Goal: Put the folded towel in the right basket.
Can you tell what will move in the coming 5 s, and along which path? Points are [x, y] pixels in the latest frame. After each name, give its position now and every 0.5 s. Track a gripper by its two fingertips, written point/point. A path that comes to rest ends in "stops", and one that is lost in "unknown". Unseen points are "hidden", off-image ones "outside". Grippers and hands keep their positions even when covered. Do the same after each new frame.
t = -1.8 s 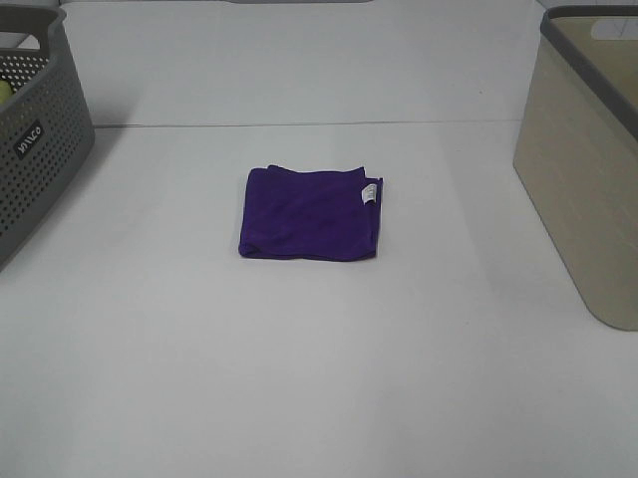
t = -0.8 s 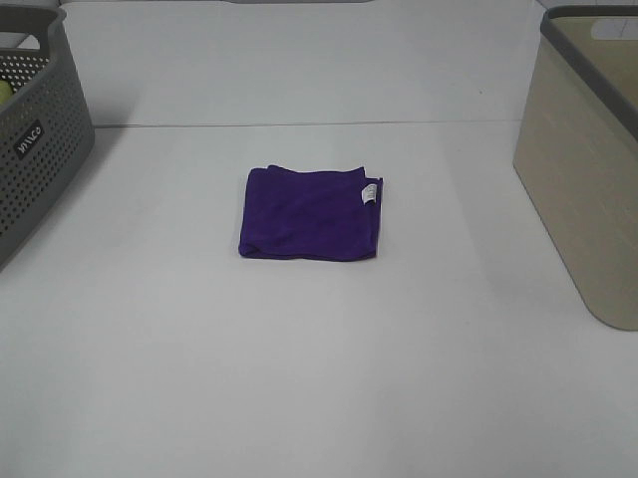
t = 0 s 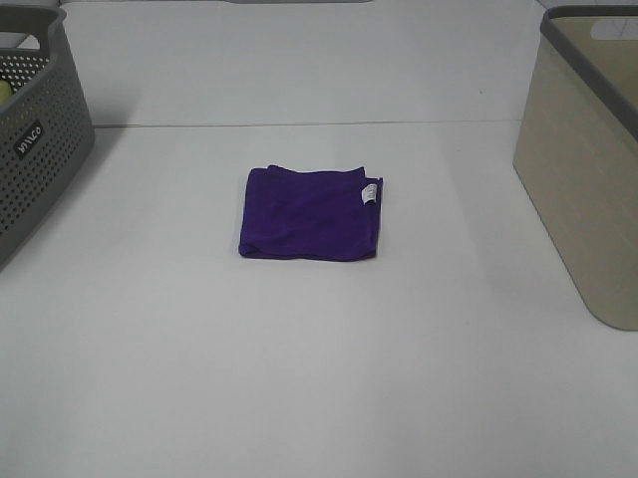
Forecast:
black robot gripper: outside outside outside outside outside outside outside outside [346, 183]/[421, 203] [342, 192]/[414, 213] [335, 194]/[405, 215]

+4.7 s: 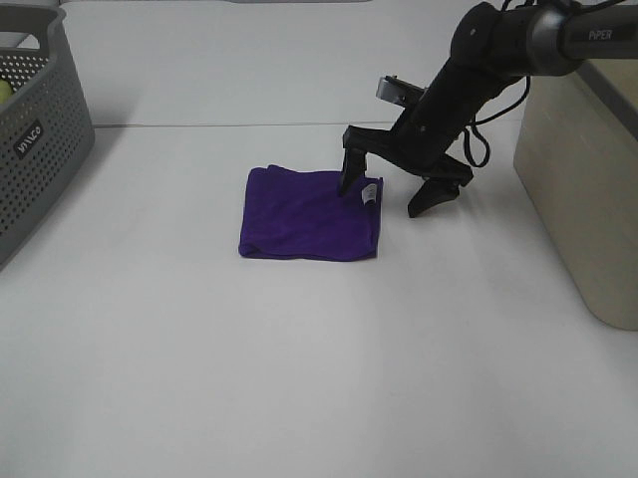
folded purple towel: [310, 214] [305, 214] [243, 219] [227, 216] [298, 89] [455, 9] [609, 9] [630, 60] hidden hidden hidden
black robot gripper: [341, 195]/[411, 216] [327, 196]/[395, 216] [253, 216]/[294, 222] [259, 222]/[267, 221] [300, 53]/[307, 52] outside outside outside outside outside outside

